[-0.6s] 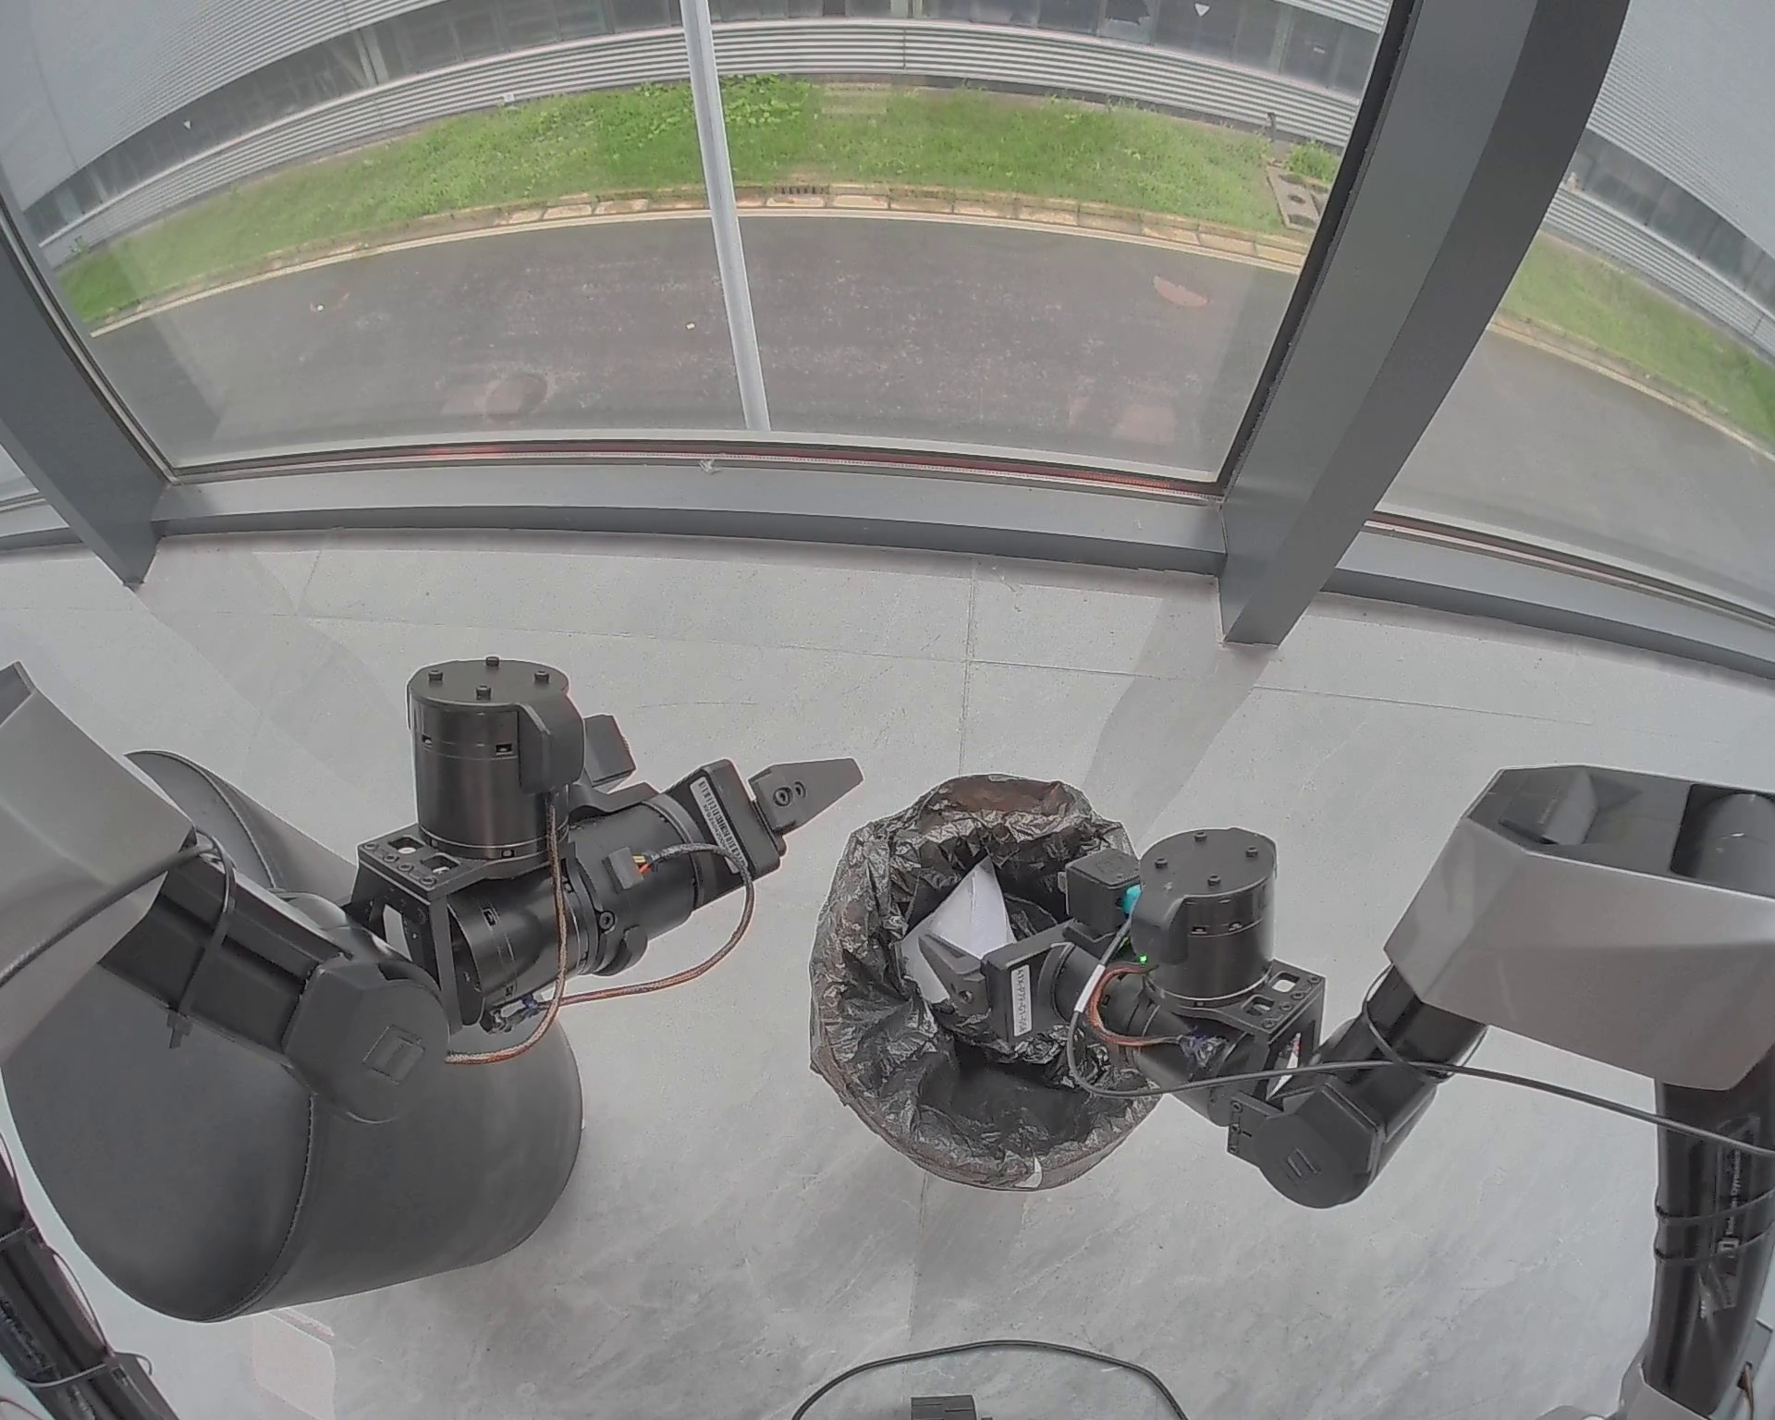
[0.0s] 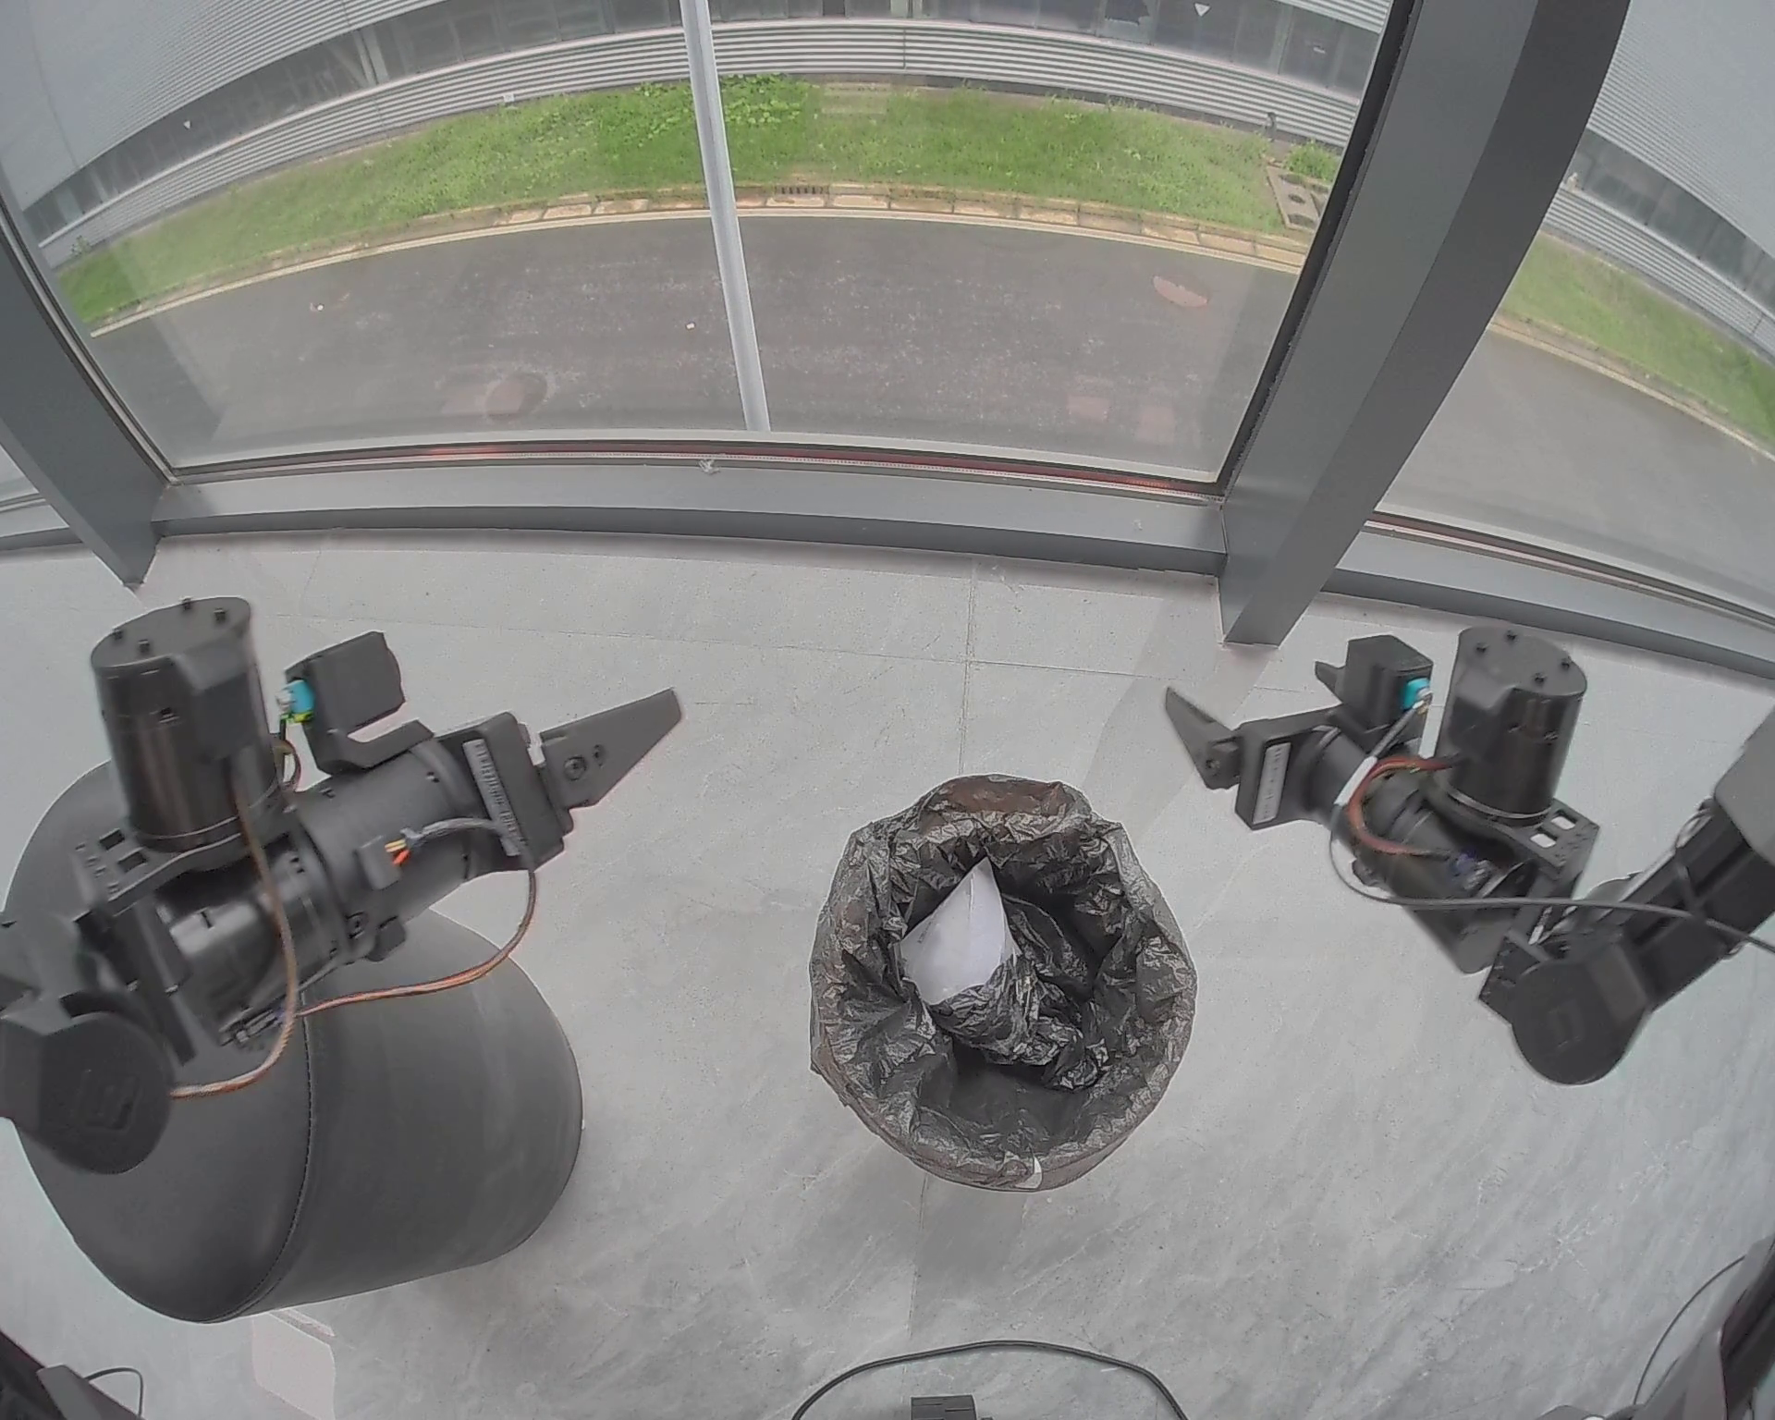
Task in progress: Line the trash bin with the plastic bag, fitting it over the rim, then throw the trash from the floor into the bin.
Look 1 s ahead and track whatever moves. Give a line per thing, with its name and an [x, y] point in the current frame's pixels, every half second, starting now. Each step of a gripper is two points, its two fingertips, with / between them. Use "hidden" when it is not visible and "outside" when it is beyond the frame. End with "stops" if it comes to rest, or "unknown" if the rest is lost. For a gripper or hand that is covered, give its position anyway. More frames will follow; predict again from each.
robot's left gripper: [532, 743]/[671, 712] [303, 865]/[436, 904] [126, 1065]/[227, 1176]
robot's right gripper: [1182, 693]/[1322, 672] [1487, 781]/[1610, 751] [1746, 954]/outside

